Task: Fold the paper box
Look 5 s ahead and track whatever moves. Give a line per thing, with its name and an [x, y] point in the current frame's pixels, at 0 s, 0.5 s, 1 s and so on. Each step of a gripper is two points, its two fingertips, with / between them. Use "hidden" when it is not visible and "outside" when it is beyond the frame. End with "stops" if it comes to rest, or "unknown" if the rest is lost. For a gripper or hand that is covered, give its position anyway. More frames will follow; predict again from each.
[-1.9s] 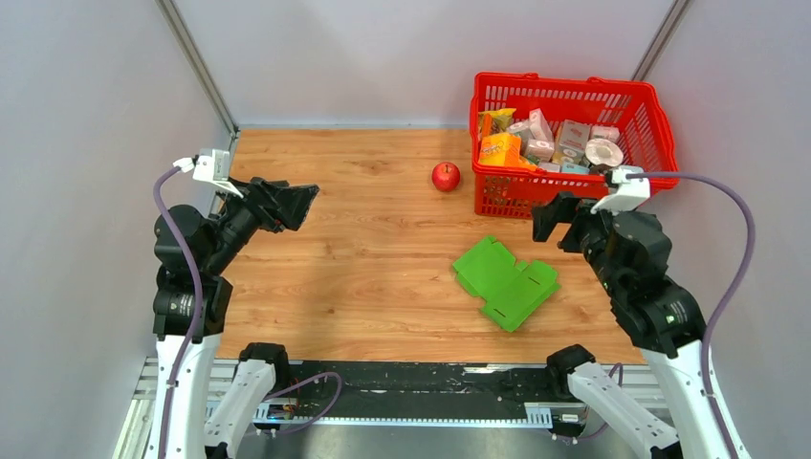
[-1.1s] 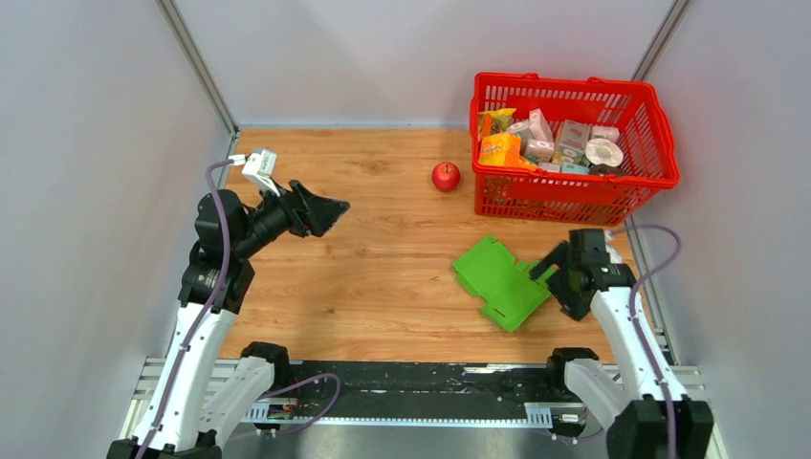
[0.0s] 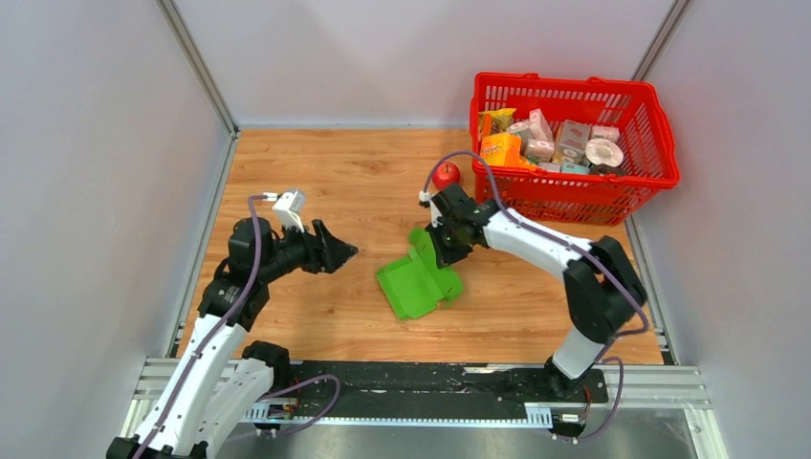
green paper box: [419, 279] [407, 288] [407, 286] [408, 285] [408, 286] [406, 288] [403, 290] [403, 291] [402, 294] [399, 294] [396, 297]
robot's left gripper: [338, 245]/[356, 248] [347, 257]/[365, 257] [361, 252]/[378, 251] [378, 246]/[393, 247] [377, 243]/[390, 245] [396, 221]/[397, 221] [398, 230]/[398, 230] [399, 237]/[399, 237] [406, 240]/[406, 240] [379, 242]/[391, 246] [371, 247]/[376, 248]
robot's right gripper: [439, 266]/[439, 266] [419, 268]/[430, 260] [432, 276]/[453, 263] [420, 267]/[439, 256] [419, 254]/[419, 254] [415, 259]/[415, 259] [413, 258]/[413, 258] [414, 261]/[414, 261] [413, 261]/[413, 261] [410, 260]/[410, 260] [404, 264]/[404, 264]

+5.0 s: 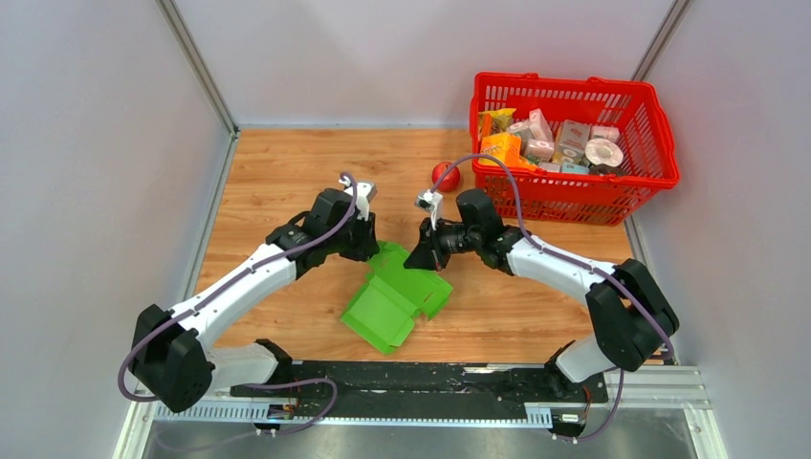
robot's left gripper: [371, 247]/[377, 249] [367, 240]/[374, 242] [380, 238]/[380, 238] [399, 246]/[399, 246] [400, 249]/[400, 249] [364, 263]/[364, 263] [370, 269]/[370, 269] [370, 267]/[378, 270] [372, 246]/[382, 251] [380, 241]/[388, 245] [379, 249]/[387, 254]

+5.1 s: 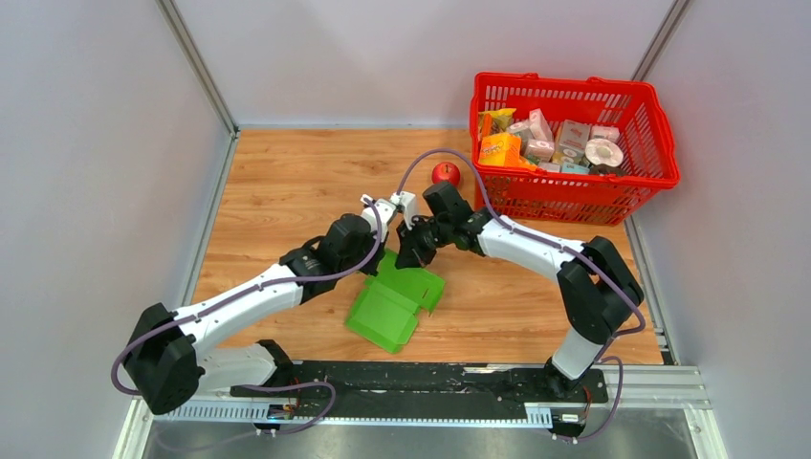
green paper box: [394, 301] [398, 279] [395, 280] [398, 278] [400, 276] [403, 275] [410, 275] [419, 274] [416, 263] stops
robot's left gripper: [382, 251]/[383, 252] [377, 237]/[377, 237] [371, 241]/[371, 241] [370, 240]/[370, 240] [371, 239]/[371, 239] [370, 241]/[370, 241] [367, 244]/[379, 246] [344, 267]/[358, 269] [362, 273]/[374, 277] [370, 264]/[379, 267] [361, 263]/[375, 268]
robot's right gripper: [397, 265]/[397, 265] [403, 229]/[424, 227] [408, 235]/[418, 247] [389, 225]/[396, 241] [393, 229]/[399, 242] [397, 238]/[399, 241] [400, 241]/[400, 241] [407, 245]/[407, 245] [406, 236]/[406, 236] stops

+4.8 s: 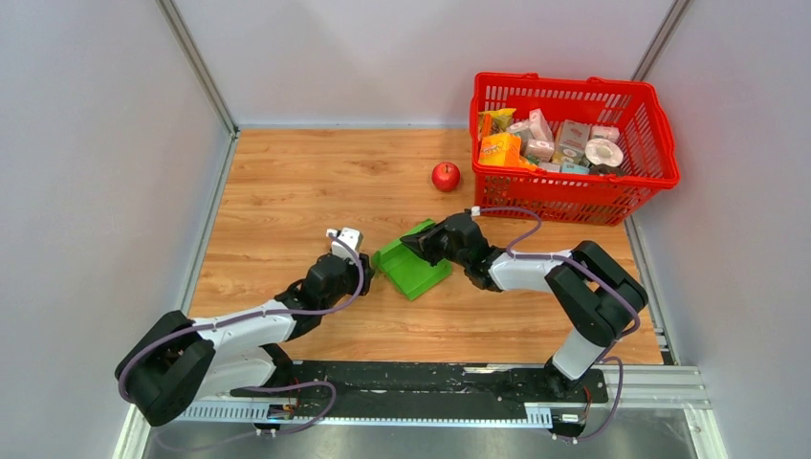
green paper box: [413, 261] [416, 260] [417, 260] [417, 260] [413, 264] [405, 270] [404, 271] [398, 276] stops
robot's left gripper: [360, 265]/[373, 269] [372, 263]/[381, 267] [378, 260]/[386, 263] [383, 257]/[390, 260] [376, 251]/[379, 251] [376, 243]/[376, 243] [376, 248]/[376, 248] [365, 255]/[365, 255] stops
robot's right gripper: [403, 238]/[403, 238] [402, 238]/[402, 238] [403, 239]/[403, 239] [405, 239]/[405, 239] [403, 243]/[403, 243] [401, 246]/[401, 246] [407, 252]/[412, 259] [417, 255]/[435, 250] [408, 259]/[424, 257] [407, 248]/[422, 246] [405, 250]/[417, 250]

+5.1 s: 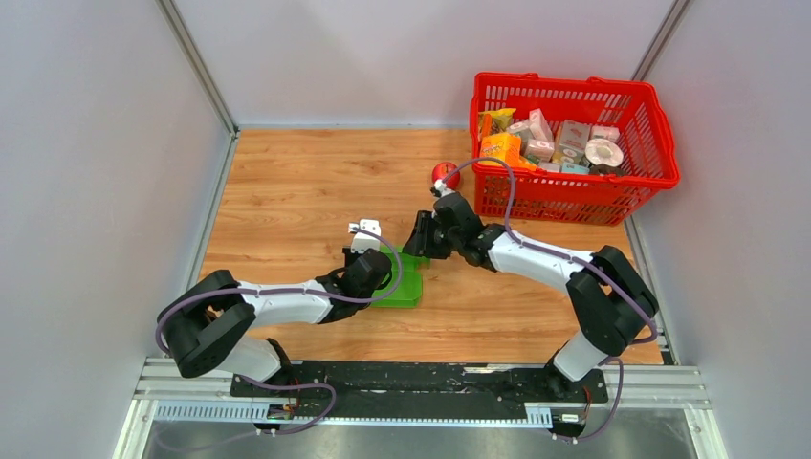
robot's right gripper: [405, 250]/[416, 251] [407, 248]/[418, 252] [418, 269]/[418, 269] [422, 269]/[422, 269] [415, 266]/[416, 266] [428, 265]/[440, 261] [425, 257]/[425, 257] [416, 267]/[416, 267] [406, 269]/[412, 268] [445, 257]/[457, 254] [410, 271]/[419, 265]

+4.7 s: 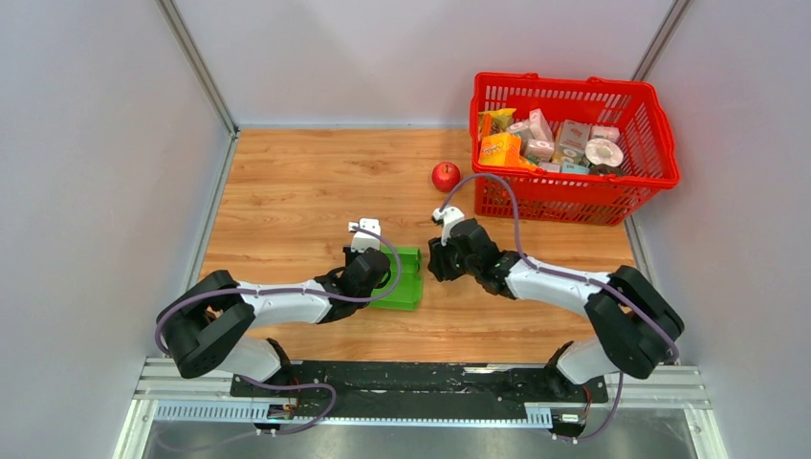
robot's left gripper: [367, 254]/[367, 254] [366, 253]/[366, 253] [366, 253]/[366, 253] [364, 253]/[364, 253] [368, 255]/[368, 255] [367, 254]/[367, 254] [364, 260]/[375, 261] [337, 272]/[351, 271] [378, 297]/[389, 305] [409, 304]/[416, 324] [409, 304]/[410, 318]
robot's right gripper: [429, 267]/[438, 262] [411, 264]/[418, 259] [413, 254]/[417, 252] [412, 247]/[412, 247] [419, 255]/[429, 254] [428, 261]/[455, 260] [408, 287]/[428, 291] [407, 288]/[423, 293] [421, 299]/[422, 299] [428, 299]/[428, 299] [429, 297]/[429, 297]

